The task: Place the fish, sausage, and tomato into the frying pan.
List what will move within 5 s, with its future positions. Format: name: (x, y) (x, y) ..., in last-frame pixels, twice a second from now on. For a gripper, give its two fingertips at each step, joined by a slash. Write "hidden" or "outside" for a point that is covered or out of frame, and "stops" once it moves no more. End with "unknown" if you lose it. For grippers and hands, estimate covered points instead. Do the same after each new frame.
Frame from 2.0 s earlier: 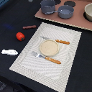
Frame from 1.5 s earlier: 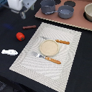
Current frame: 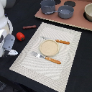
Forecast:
white toy fish: (10, 52) (10, 52) (9, 53) (10, 54) (14, 53) (27, 40) (38, 24) (45, 15) (52, 6) (57, 5) (62, 4)
robot gripper: (6, 54)/(14, 43) (8, 57)/(15, 46) (9, 58)/(14, 49) (10, 58)/(14, 52) (14, 55)/(16, 51) (28, 42)/(29, 39) (39, 27)/(40, 23) (47, 18)/(48, 14) (54, 10)/(55, 6) (59, 8)/(60, 4) (64, 7)/(64, 3)

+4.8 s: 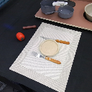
white toy fish: (60, 3) (65, 4) (65, 8) (66, 13) stops
robot gripper: (62, 6)/(62, 3) (67, 7)/(67, 3) (67, 10)/(67, 6) (67, 13)/(67, 9) (68, 5)/(68, 3) outside outside (52, 4)/(58, 1) (43, 12)/(51, 6) (34, 21)/(44, 14) (26, 29)/(37, 22)

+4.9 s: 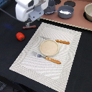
red toy tomato: (20, 37) (20, 37) (20, 37) (20, 37) (20, 37) (20, 37) (20, 37) (25, 33) (33, 25) (44, 17) (53, 10)
robot gripper: (28, 27)/(39, 20) (21, 32)/(32, 25) (16, 34)/(28, 28) (15, 35)/(27, 29) (15, 39)/(27, 32) (16, 41)/(27, 35) (17, 42)/(26, 36) (22, 38)/(30, 33) (31, 31)/(38, 26) (42, 23)/(48, 17) (51, 16)/(56, 11)

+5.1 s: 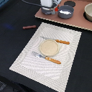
red toy tomato: (55, 8) (61, 6) (63, 7) (64, 9) (64, 10) (63, 11) stops
robot gripper: (53, 14)/(58, 9) (59, 11)/(63, 7) (62, 13)/(66, 7) (64, 12)/(67, 7) (64, 8)/(68, 4) (63, 4)/(69, 1) outside (50, 3)/(60, 0) (47, 6)/(57, 3) (43, 9)/(54, 6) (40, 12)/(51, 9)

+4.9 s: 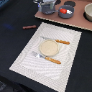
robot gripper: (40, 11)/(51, 8) (38, 14)/(49, 11) (37, 18)/(48, 13) (36, 20)/(46, 15) (32, 21)/(42, 16) (29, 22)/(37, 16) (28, 24)/(33, 17) (29, 27)/(30, 19) (29, 29)/(30, 21) (29, 31)/(29, 23) (29, 31)/(29, 24)

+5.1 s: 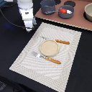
brown toy sausage: (29, 27) (29, 28) (30, 24) (35, 16) (43, 5) hidden hidden hidden hidden hidden (70, 1)
robot gripper: (29, 31)/(29, 24) (29, 30)/(29, 26) (29, 26)/(30, 24) (35, 18)/(35, 15) (43, 7)/(44, 4) outside outside outside outside outside (68, 4)/(68, 0)

